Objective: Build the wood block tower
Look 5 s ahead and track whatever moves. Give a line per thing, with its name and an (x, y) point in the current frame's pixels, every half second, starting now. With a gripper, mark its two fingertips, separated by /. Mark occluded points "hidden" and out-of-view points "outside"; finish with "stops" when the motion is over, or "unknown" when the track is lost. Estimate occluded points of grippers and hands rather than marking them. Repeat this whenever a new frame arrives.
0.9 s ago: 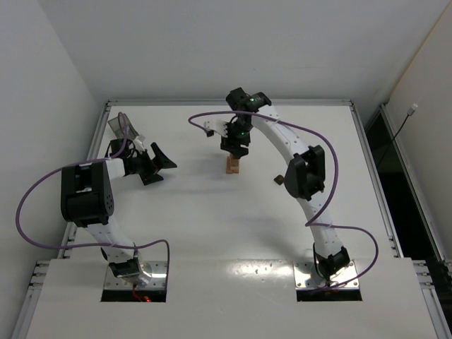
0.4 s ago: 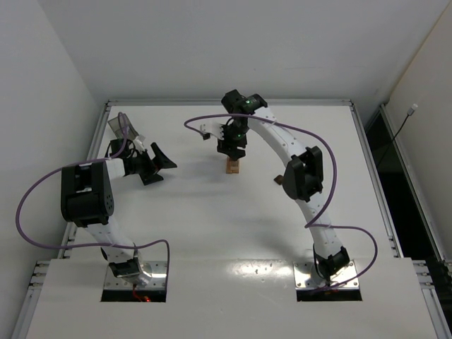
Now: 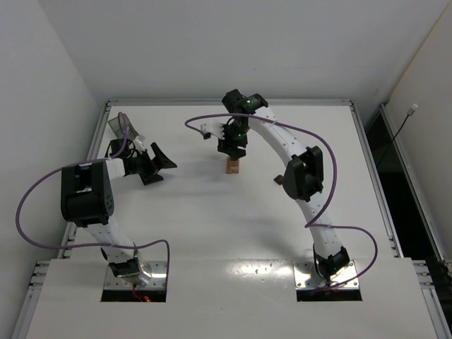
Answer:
robot's left gripper: (164, 177)/(176, 166) (164, 177)/(176, 166) (164, 177)/(176, 166) (164, 177)/(176, 166) (164, 177)/(176, 166) (163, 177)/(175, 166) (155, 170)/(171, 162) stops
robot's right gripper: (233, 158)/(232, 147) (234, 159)/(233, 148) (234, 160)/(233, 149) (233, 162)/(232, 142) (232, 161)/(231, 141) (245, 148)/(248, 123) (279, 190)/(291, 174) (271, 183)/(283, 173) (276, 181)/(284, 175) (280, 179)/(281, 177) (276, 119)/(279, 116)

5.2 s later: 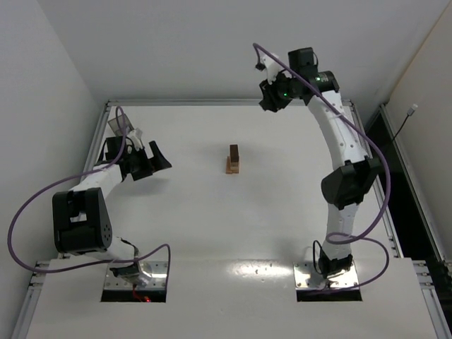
robot's right gripper: (263, 106)/(266, 103) (240, 133)/(241, 130) (233, 135)/(233, 130) (236, 143)/(235, 139) (236, 146)/(235, 143) (235, 150)/(234, 146) (235, 152)/(234, 148) (235, 153)/(234, 147) (234, 153)/(233, 143) (245, 121)/(249, 105) (297, 169)/(308, 164)

